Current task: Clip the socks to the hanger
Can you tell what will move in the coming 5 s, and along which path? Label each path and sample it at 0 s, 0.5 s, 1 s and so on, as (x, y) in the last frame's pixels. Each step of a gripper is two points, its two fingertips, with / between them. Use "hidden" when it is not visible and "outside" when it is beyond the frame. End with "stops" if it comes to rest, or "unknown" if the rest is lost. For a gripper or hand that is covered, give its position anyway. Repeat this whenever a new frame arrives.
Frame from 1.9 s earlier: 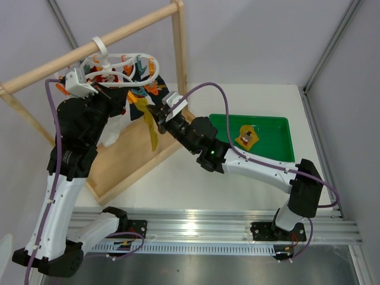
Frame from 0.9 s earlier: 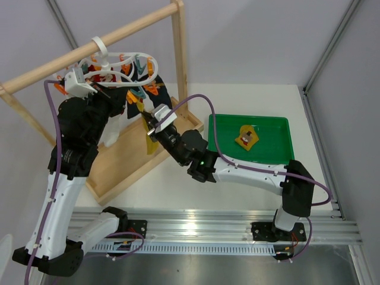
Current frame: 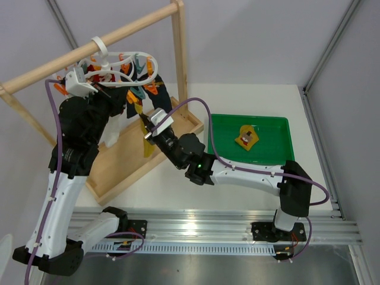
yellow sock: (146, 131) (145, 129) (142, 133) (137, 126) (136, 121) (135, 118) (134, 115) (134, 116) (131, 114) (129, 119) (130, 122)
robot's left gripper: (124, 88)/(125, 88) (125, 88)/(125, 88) (125, 88)/(125, 88) (117, 95)/(130, 87) (101, 99)/(118, 89) (97, 109)/(116, 102) (96, 112)/(116, 105) (98, 111)/(118, 105) (100, 110)/(120, 104) (114, 93)/(132, 89) (122, 93)/(138, 90)
robot's right gripper: (140, 114)/(140, 114) (139, 111)/(139, 111) (135, 109)/(135, 109) (133, 110)/(133, 109) (127, 128)/(140, 114) (157, 100)/(169, 87) (148, 107)/(154, 98) (140, 98)/(146, 89) (136, 96)/(139, 91) (132, 100)/(133, 97) (131, 102)/(132, 99)

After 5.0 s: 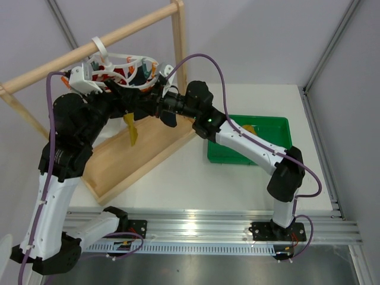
yellow sock: (246, 137) (246, 137) (246, 137) (246, 137) hidden (246, 137) (245, 137) (229, 132) (209, 144) (193, 187) (195, 187)
robot's left gripper: (122, 93)/(138, 90) (128, 94)/(140, 92) (131, 92)/(142, 91) (135, 90)/(138, 90) stops
robot's right gripper: (131, 102)/(132, 99) (131, 102)/(133, 99) (132, 101)/(133, 98) (133, 102)/(135, 97) (164, 116)/(179, 101) (236, 118)/(255, 120) (248, 137)/(261, 141) (249, 138)/(249, 138) (201, 134)/(201, 134) (193, 184)/(194, 182) (191, 175)/(202, 163)

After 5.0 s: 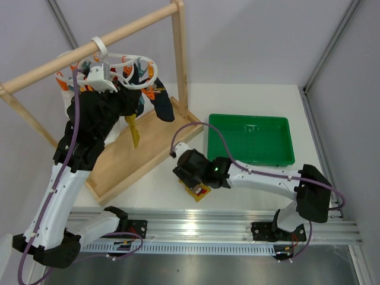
yellow sock: (195, 187) (195, 187) (193, 184) (191, 185) (190, 165) (174, 143) (159, 133) (155, 131) (154, 131) (152, 130) (150, 128)
robot's left gripper: (135, 91)/(139, 91) (135, 91)/(139, 91) (135, 91)/(139, 91) (136, 92)/(139, 91) (136, 91)/(139, 91) (137, 92)/(140, 91) (139, 92)/(141, 91) (139, 92)/(142, 91) (139, 92)/(142, 91) (139, 92)/(142, 91) (131, 94)/(146, 91)
robot's right gripper: (188, 179)/(199, 167) (189, 193)/(196, 184) (193, 193)/(197, 189) (197, 183)/(197, 183) (191, 152)/(191, 152) (167, 129)/(167, 129) (156, 120)/(156, 120) (151, 113)/(151, 113) (150, 112)/(150, 112) (147, 107)/(147, 107) (142, 110)/(148, 103)

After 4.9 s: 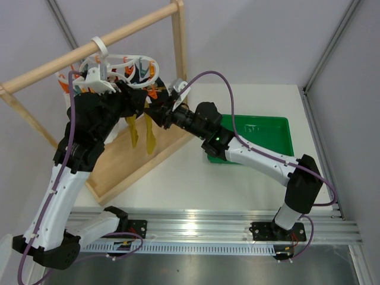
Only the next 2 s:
robot's left gripper: (133, 93)/(145, 91) (115, 97)/(136, 93) (79, 137)/(103, 135) (59, 179)/(82, 175) (72, 179)/(95, 173)
robot's right gripper: (144, 109)/(147, 105) (141, 115)/(157, 97) (199, 111)/(223, 100) (283, 134)/(308, 135) (282, 144)/(307, 145)

